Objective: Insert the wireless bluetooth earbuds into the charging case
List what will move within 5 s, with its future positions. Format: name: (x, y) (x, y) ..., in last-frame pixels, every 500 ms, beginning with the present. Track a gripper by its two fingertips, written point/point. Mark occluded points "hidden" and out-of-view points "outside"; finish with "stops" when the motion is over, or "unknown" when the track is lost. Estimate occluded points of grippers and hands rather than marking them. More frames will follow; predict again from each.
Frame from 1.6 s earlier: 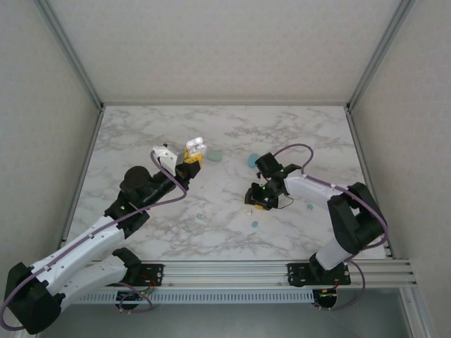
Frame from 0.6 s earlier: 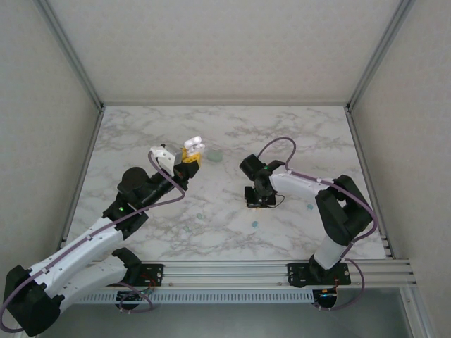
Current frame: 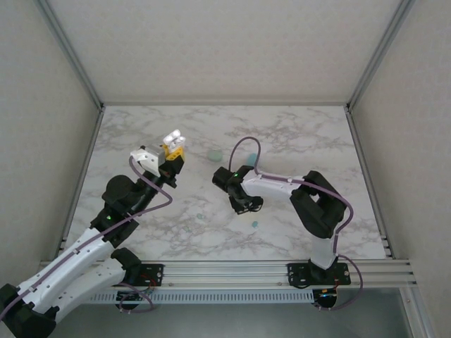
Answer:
white charging case: (174, 140) (175, 140) (175, 140) (176, 140) (177, 140) (179, 141) (181, 142) (190, 146) (200, 148) (207, 147) (214, 147)
robot's left gripper: (173, 144)/(178, 147) (174, 145)/(179, 147) (175, 145)/(179, 147) (175, 145)/(180, 147) (176, 145)/(181, 147) (177, 145)/(182, 148) (179, 146)/(184, 148) (185, 148)/(190, 150) (207, 158)/(210, 161) (213, 153)/(216, 157) (214, 151)/(218, 155)
robot's right gripper: (245, 210)/(249, 209) (237, 216)/(244, 213) (242, 217)/(255, 218) (238, 220)/(250, 221) (238, 217)/(247, 217) (239, 217)/(247, 217) (240, 216)/(245, 216) (242, 198)/(246, 198) (241, 149)/(247, 147) (226, 145)/(232, 143) (225, 142)/(230, 140)

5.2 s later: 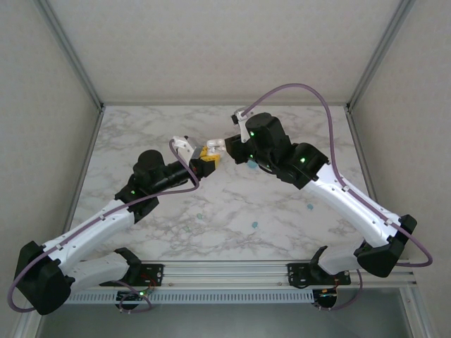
robot's right gripper: (226, 141)/(231, 139) (223, 141)/(228, 139) (220, 143)/(225, 141) (219, 144)/(224, 141) (216, 144)/(221, 141) (214, 146)/(219, 142) (214, 144)/(222, 139) (214, 144)/(224, 138) (216, 142)/(226, 137) (222, 139)/(228, 136) (221, 143)/(227, 140)

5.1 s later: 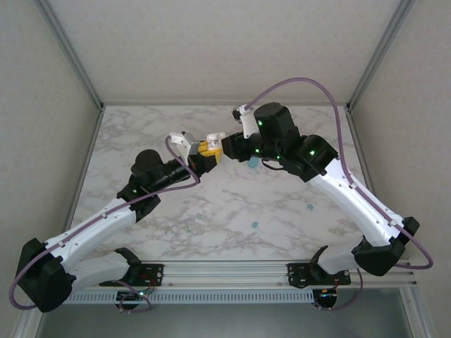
white charging case: (216, 142) (216, 143) (217, 144) (218, 144) (218, 144) (221, 146) (222, 148) (222, 149) hidden hidden hidden
white earbud: (221, 143) (221, 144) hidden (223, 146) (223, 146) (226, 148) (228, 149) hidden hidden hidden hidden
robot's left gripper: (216, 145)/(220, 149) (217, 147)/(220, 150) (217, 147)/(220, 151) (218, 149)/(221, 153) (218, 149)/(221, 153) (221, 148)/(223, 152) (222, 150)/(224, 154) (221, 148)/(223, 152) (199, 166)/(202, 166) (198, 177)/(201, 176) (189, 179)/(197, 176)
robot's right gripper: (221, 143)/(228, 140) (222, 143)/(228, 140) (222, 145)/(227, 141) (223, 144)/(228, 140) (223, 145)/(229, 141) (225, 125)/(235, 124) (220, 133)/(229, 133) (231, 140)/(241, 138) (249, 163)/(260, 165) (247, 168)/(258, 170) (248, 169)/(260, 171)

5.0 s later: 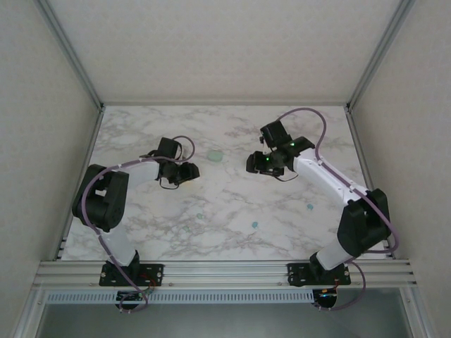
blue oval charging case: hidden (253, 161) (253, 161) (249, 177) (248, 186) (249, 187) (247, 188) (244, 185) (244, 187) stops
robot's left gripper: (189, 179)/(197, 176) (177, 175)/(192, 171) (164, 162)/(181, 157) (158, 162)/(176, 157) (151, 162)/(170, 157) (151, 164)/(170, 159) stops
robot's right gripper: (248, 169)/(260, 171) (246, 165)/(261, 168) (244, 162)/(258, 164) (245, 171)/(253, 171) (240, 196)/(245, 192) (244, 191)/(254, 191) (236, 192)/(249, 195) (225, 181)/(238, 183) (231, 173)/(243, 171) (233, 188)/(245, 186) (236, 196)/(249, 190)

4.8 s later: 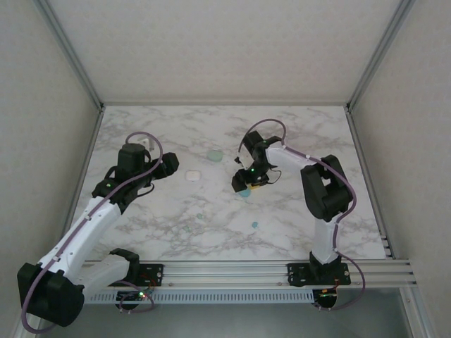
blue oval charging case: (244, 190) hidden hidden (240, 177) (238, 157) (236, 153) (234, 151) (233, 149) (232, 146) stops
robot's left gripper: (154, 164)/(172, 158) (155, 164)/(173, 158) (155, 164)/(173, 158) (165, 162)/(181, 156) (208, 144)/(221, 144) (230, 148)/(240, 149) (235, 149)/(236, 149) (227, 143)/(228, 141) (227, 141)/(229, 139) (226, 141)/(228, 139) (208, 140)/(220, 148)
robot's right gripper: (235, 191)/(247, 189) (237, 196)/(248, 189) (238, 198)/(247, 190) (237, 187)/(243, 181) (234, 163)/(240, 154) (232, 165)/(238, 156) (231, 163)/(238, 153) (236, 160)/(249, 142) (229, 157)/(236, 142) (230, 155)/(235, 144) (231, 155)/(234, 146)

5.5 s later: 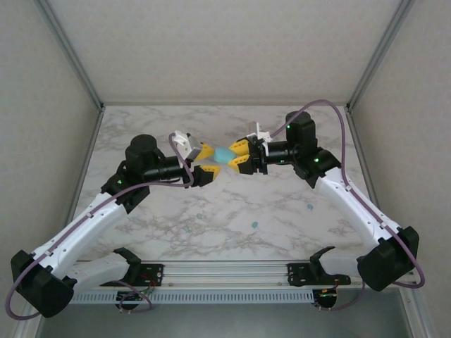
blue oval charging case: (225, 155) (225, 156) (225, 156) (225, 154) (225, 155) (224, 155) (223, 157) (220, 156) (217, 153) (216, 149) (215, 144)
robot's left gripper: (213, 152)/(219, 167) (219, 152)/(223, 166) (221, 152)/(225, 164) (222, 152)/(225, 162) (223, 154)/(225, 163) (220, 154)/(223, 162) (219, 154)/(222, 163) (216, 155)/(220, 163) (213, 151)/(217, 158) (211, 145)/(215, 153) (210, 141)/(215, 149)
robot's right gripper: (229, 164)/(229, 155) (229, 165)/(229, 156) (229, 165)/(229, 156) (229, 163)/(229, 154) (229, 167)/(229, 152) (229, 165)/(229, 150) (229, 161)/(231, 146) (232, 144)/(240, 131) (237, 154)/(243, 140) (223, 134)/(227, 137) (217, 142)/(219, 148)

